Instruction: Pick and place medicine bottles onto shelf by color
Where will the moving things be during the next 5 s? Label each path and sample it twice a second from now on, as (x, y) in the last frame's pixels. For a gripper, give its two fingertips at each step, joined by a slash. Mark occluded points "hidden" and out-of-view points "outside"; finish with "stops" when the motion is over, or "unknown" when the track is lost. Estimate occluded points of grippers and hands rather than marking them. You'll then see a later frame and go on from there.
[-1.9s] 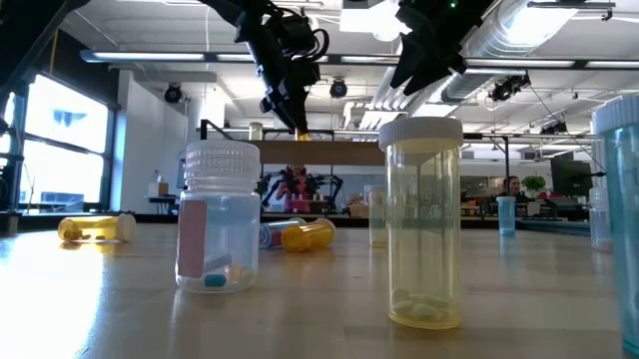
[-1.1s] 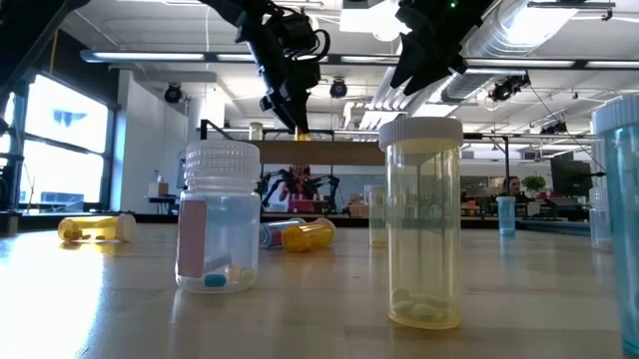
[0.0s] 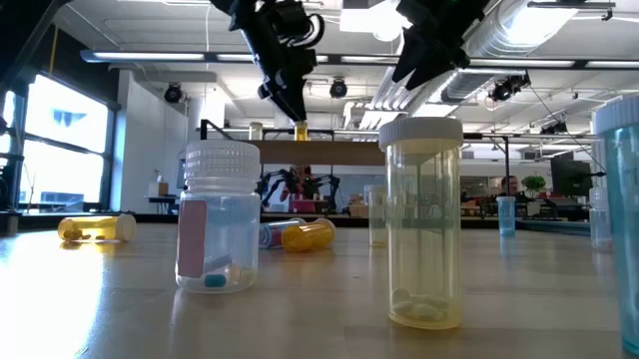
robot's left gripper: (297, 121)/(302, 119) (288, 75)/(293, 72) (280, 59)/(282, 50) (266, 74)/(269, 65) (258, 96)/(260, 87) (247, 104)/(247, 95) stops
robot's right gripper: (395, 83)/(407, 91) (408, 71)/(420, 78) (476, 85)/(490, 86) (508, 124)/(527, 126) (516, 153)/(542, 157) (506, 160)/(533, 166) (496, 177)/(523, 181) (493, 179)/(519, 183) (490, 193)/(515, 195) (493, 200)/(519, 201) (496, 208)/(515, 208)

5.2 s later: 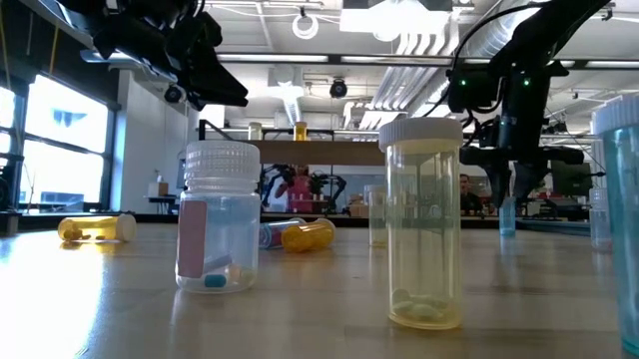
blue pill bottle: (507, 215) (507, 202) (500, 166) (474, 92) (421, 73) (375, 90) (352, 124) (350, 132) stops
robot's right gripper: (499, 208)/(512, 208) (499, 194)/(512, 195) (494, 156)/(506, 158) (468, 86)/(478, 88) (418, 59)/(427, 60) (368, 83)/(376, 85) (345, 124)/(352, 126) (346, 128)/(353, 129) (347, 132)/(354, 133) stops

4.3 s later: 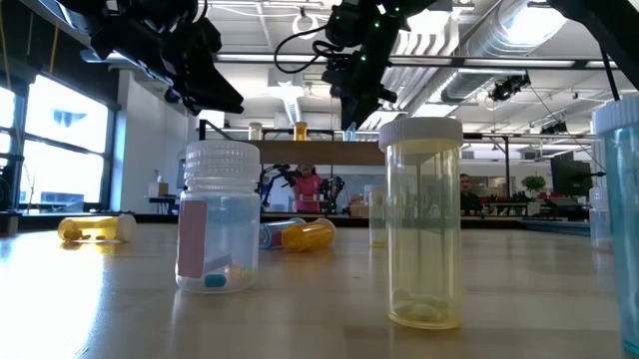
robot's left gripper: (243, 110)/(242, 102) (243, 110)/(242, 102) (243, 110)/(242, 102) (243, 110)/(242, 102) (238, 117)/(237, 109) (220, 131)/(216, 122) (177, 151)/(168, 140) (142, 155)/(126, 142) (104, 184)/(86, 176) (85, 226)/(65, 226) (81, 239)/(68, 240)
robot's right gripper: (344, 131)/(350, 132) (346, 132)/(353, 133) (344, 133)/(356, 134) (347, 121)/(358, 122) (357, 93)/(368, 95) (374, 106)/(382, 107) (388, 125)/(396, 126) (368, 123)/(376, 127) stops

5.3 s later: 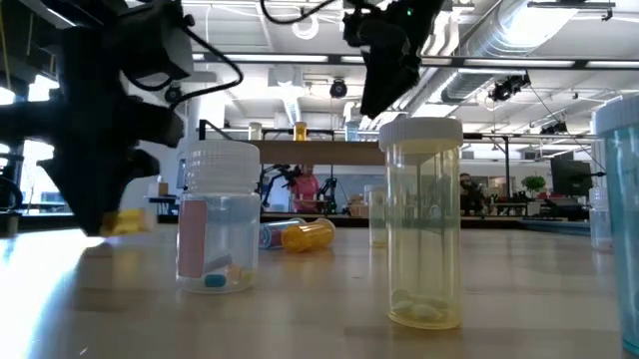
amber pill bottle: (120, 222) (210, 155) (300, 87) (309, 65) (310, 55) (310, 55) (310, 56) (312, 58) (316, 66) (322, 65) (321, 49)
robot's left gripper: (105, 235)/(96, 235) (226, 188)/(221, 186) (302, 108)/(301, 105) (312, 84)/(312, 81) (315, 71)/(316, 68) (315, 70)/(316, 68) (315, 71)/(316, 68) (314, 75)/(316, 70) (282, 80)/(285, 76) (265, 90)/(263, 79) (265, 114)/(264, 102)
robot's right gripper: (364, 114)/(371, 119) (347, 78)/(353, 85) (337, 58)/(340, 70) (310, 24)/(310, 39) (310, 27)/(310, 42) (310, 32)/(310, 40) (310, 33)/(311, 40) (311, 35)/(312, 42) (314, 53)/(316, 58) (318, 48)/(322, 53) (320, 35)/(323, 40)

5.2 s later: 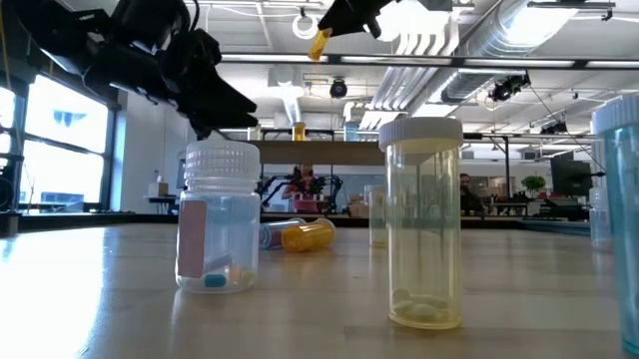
amber pill bottle: (319, 43) (309, 74) (302, 87) (302, 91) (299, 106) (294, 125) stops
robot's left gripper: (257, 123)/(256, 111) (257, 119)/(254, 106) (246, 110)/(243, 99) (228, 108)/(225, 97) (227, 111)/(223, 99) (224, 116)/(220, 104) (224, 115)/(220, 104) (224, 115)/(220, 104) (221, 120)/(217, 109) stops
robot's right gripper: (319, 29)/(323, 34) (306, 60)/(311, 65) (295, 65)/(300, 70) (302, 56)/(307, 61) (294, 96)/(298, 100) (289, 112)/(294, 115) (291, 118)/(295, 120) (290, 118)/(296, 122) (290, 118)/(297, 122) (292, 117)/(298, 120) (307, 82)/(314, 87)

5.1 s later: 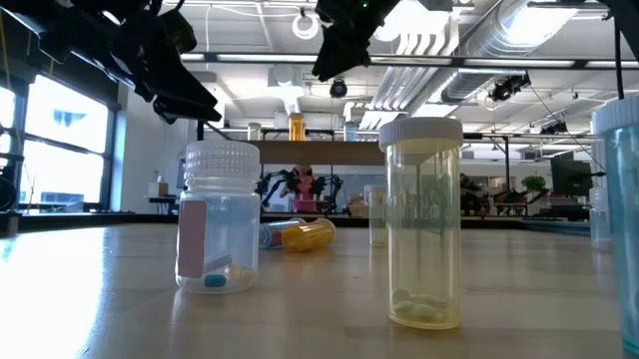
blue pill bottle with red label: (281, 233) (281, 233) (281, 233) (281, 233) (281, 233) (281, 233) (281, 233) (284, 229) (295, 187) (307, 78) (309, 48)
robot's left gripper: (221, 118)/(216, 105) (231, 85)/(228, 68) (244, 96)/(245, 79) (253, 142)/(260, 131) (264, 179)/(276, 172) (262, 220)/(278, 219) (262, 244)/(280, 247) (264, 246)/(271, 248) (278, 203)/(284, 203) (296, 91)/(302, 85) (308, 61)/(310, 53)
robot's right gripper: (314, 75)/(320, 80) (337, 39)/(343, 45) (346, 38)/(352, 45) (348, 39)/(355, 47) (349, 41)/(356, 48) (349, 41)/(356, 48) (349, 40)/(356, 48) (349, 41)/(356, 48) (358, 37)/(361, 45) (369, 4)/(364, 17) outside

